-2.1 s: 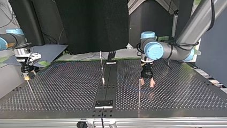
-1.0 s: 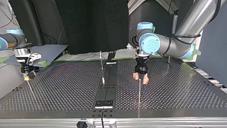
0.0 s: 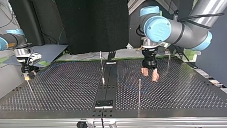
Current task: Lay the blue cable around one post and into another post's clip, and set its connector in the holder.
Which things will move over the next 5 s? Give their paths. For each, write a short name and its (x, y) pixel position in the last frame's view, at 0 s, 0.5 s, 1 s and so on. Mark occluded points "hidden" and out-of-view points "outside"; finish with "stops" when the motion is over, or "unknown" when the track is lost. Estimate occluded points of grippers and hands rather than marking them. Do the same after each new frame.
robot's left gripper: (150, 72) (153, 76) (154, 77) (151, 72) (143, 77) (143, 77) (150, 76) (152, 76) (152, 76) (147, 74) (135, 67)

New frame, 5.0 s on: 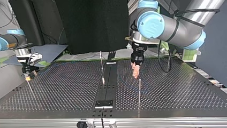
robot's left gripper: (135, 67) (133, 62) (132, 54) (132, 46) (132, 39) (134, 33) (135, 31) (134, 36) (134, 39) (136, 42) (136, 43)

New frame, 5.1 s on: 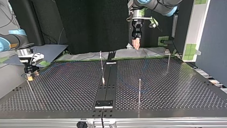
robot's right gripper: (33, 76) (33, 76) (34, 76) (36, 76) (38, 75) (40, 72) (41, 72) (43, 71) (45, 68) (59, 61) (69, 58)

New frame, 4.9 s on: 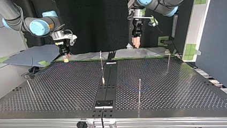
robot's left gripper: (136, 41) (136, 38) (138, 38) (137, 38) (138, 38) (137, 37) (138, 33) (136, 32) stops
robot's right gripper: (67, 58) (76, 56) (84, 47) (94, 43) (94, 42) (97, 41) (99, 39) (100, 38) (100, 39) stops

